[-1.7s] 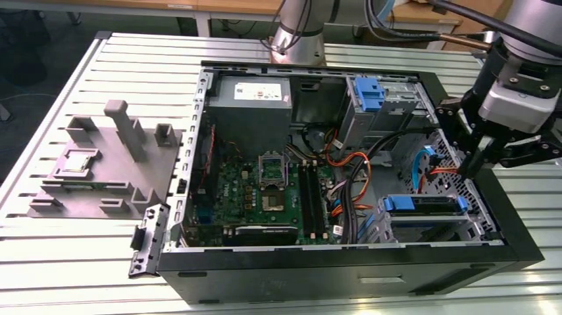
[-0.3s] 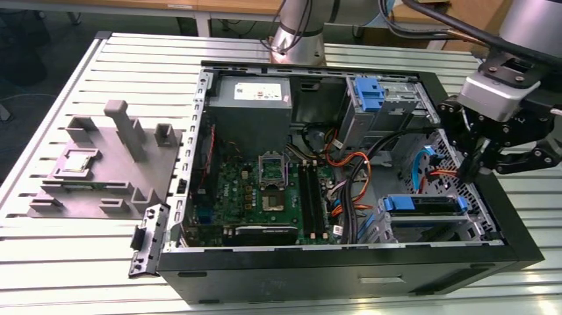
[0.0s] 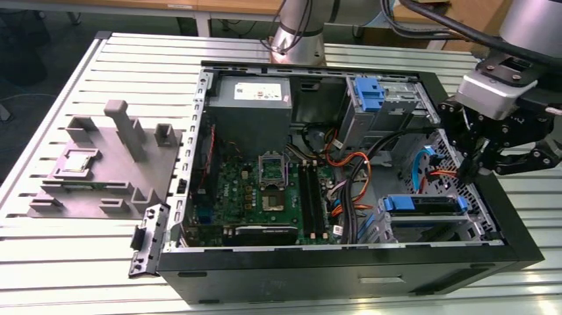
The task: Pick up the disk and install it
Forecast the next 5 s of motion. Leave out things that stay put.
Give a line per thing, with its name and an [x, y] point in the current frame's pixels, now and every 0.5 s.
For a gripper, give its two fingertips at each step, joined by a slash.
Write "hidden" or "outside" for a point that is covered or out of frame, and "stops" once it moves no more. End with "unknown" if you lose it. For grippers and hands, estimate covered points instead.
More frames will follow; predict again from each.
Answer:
gripper: [467, 175]/[472, 178] [466, 176]/[470, 179] [465, 178]/[468, 181] [463, 179]/[467, 182] [463, 179]/[467, 182] [463, 179]/[467, 182] [463, 179]/[467, 182] [462, 180]/[466, 184] [460, 180]/[463, 184] [456, 177]/[459, 181] [455, 179]/[457, 183]

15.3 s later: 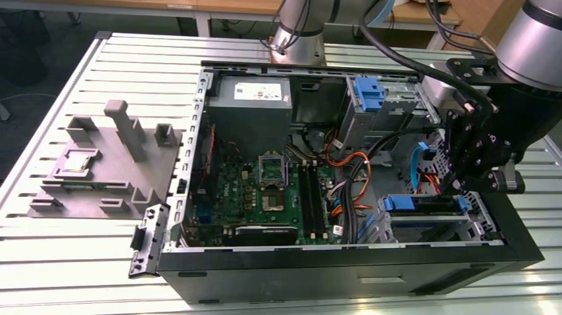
gripper: [451, 190]/[451, 190] [448, 190]/[448, 190] [439, 191]/[439, 191] [436, 191]/[436, 191] [436, 191]/[436, 191] [436, 191]/[436, 191] [434, 190]/[434, 190] [436, 188]/[436, 188] [436, 188]/[436, 188] stops

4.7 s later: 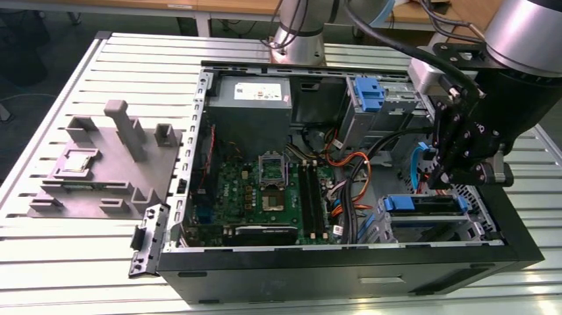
gripper: [439, 185]/[439, 185] [439, 184]/[439, 184] [440, 180]/[440, 180] [439, 169]/[439, 169] [439, 162]/[439, 162] [437, 157]/[437, 158] [436, 157]/[437, 157] [434, 152]/[434, 152] [433, 150]/[433, 150] [434, 148]/[434, 148] [432, 145]/[432, 145]

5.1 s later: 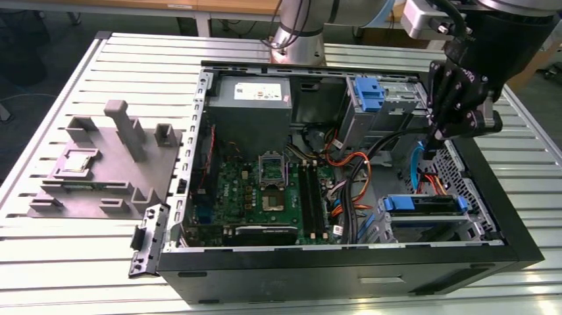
gripper: [432, 145]/[432, 145] [431, 144]/[432, 147] [430, 144]/[434, 152] [429, 144]/[434, 155] [427, 148]/[433, 159] [427, 152]/[432, 163] [428, 158]/[430, 161] [429, 161]/[431, 165] [430, 166]/[432, 170] [429, 166]/[431, 170] [430, 171]/[431, 175]

